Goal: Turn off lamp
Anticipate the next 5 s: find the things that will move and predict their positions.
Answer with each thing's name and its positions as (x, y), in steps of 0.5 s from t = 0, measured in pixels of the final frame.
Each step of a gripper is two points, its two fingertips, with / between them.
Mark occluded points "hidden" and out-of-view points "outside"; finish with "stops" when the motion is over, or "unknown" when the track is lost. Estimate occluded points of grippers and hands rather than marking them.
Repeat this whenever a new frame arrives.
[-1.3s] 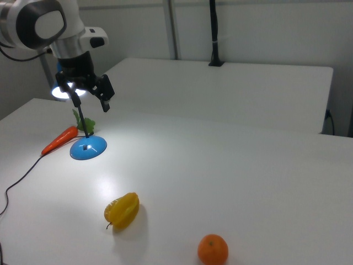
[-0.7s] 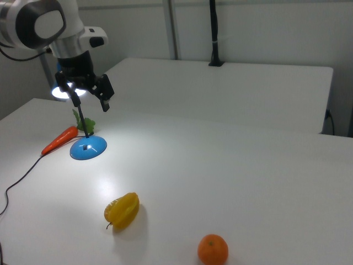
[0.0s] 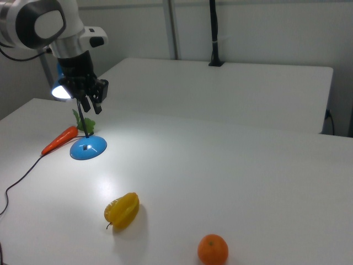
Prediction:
gripper: (100, 112)/(88, 110) (94, 112)/(93, 112) (84, 114)/(84, 114) (80, 118)/(80, 118) (80, 122)/(79, 122) (84, 128)/(84, 128) (85, 134)/(85, 134) (84, 138)/(83, 138) (84, 142)/(84, 142) (86, 146)/(86, 146) (87, 148)/(87, 148)

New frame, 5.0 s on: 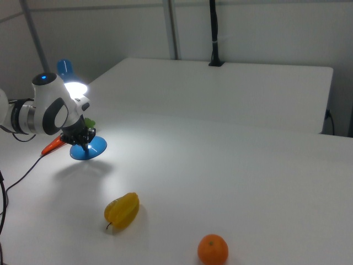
gripper: (87, 148)/(87, 148) (87, 149)/(87, 149) (87, 149)/(87, 149) (86, 147)/(86, 147) (86, 148)/(86, 148) (86, 149)/(86, 150) (84, 150)/(84, 150) (81, 141)/(67, 143) (80, 126)/(54, 126) (79, 114)/(54, 109) (90, 108)/(63, 103)

